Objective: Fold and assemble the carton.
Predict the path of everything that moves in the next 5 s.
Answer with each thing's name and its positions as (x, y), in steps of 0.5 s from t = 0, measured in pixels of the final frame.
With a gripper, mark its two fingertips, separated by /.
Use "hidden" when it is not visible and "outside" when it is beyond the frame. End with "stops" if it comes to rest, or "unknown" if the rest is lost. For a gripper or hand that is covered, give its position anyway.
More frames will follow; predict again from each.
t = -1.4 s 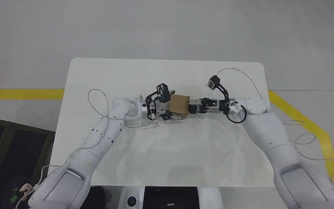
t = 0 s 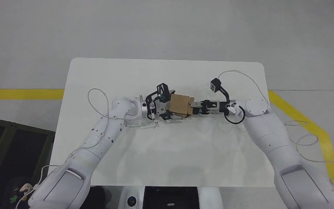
robot's left gripper: (174, 91)/(182, 119) (174, 91)/(182, 119) (174, 91)/(182, 119) (174, 91)/(182, 119) (174, 91)/(182, 119) (175, 91)/(182, 119) (171, 89)/(180, 117) (164, 85)/(174, 114) (138, 48)/(159, 69) (118, 36)/(142, 55) (106, 34)/(131, 50)
robot's right gripper: (190, 104)/(190, 108) (186, 104)/(188, 107) (188, 103)/(190, 107) (192, 102)/(194, 106) (190, 106)/(190, 107) (186, 105)/(187, 106) (189, 102)/(191, 106) (196, 101)/(198, 104) (215, 86)/(215, 78) (246, 63)/(254, 56) (248, 60)/(259, 55)

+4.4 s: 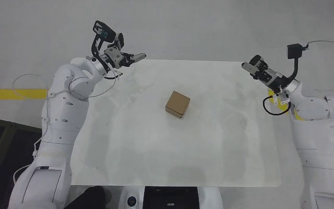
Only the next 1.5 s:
robot's left gripper: (122, 37)/(146, 56) (106, 34)/(131, 51) stops
robot's right gripper: (242, 66)/(248, 59) (248, 60)/(259, 55) stops

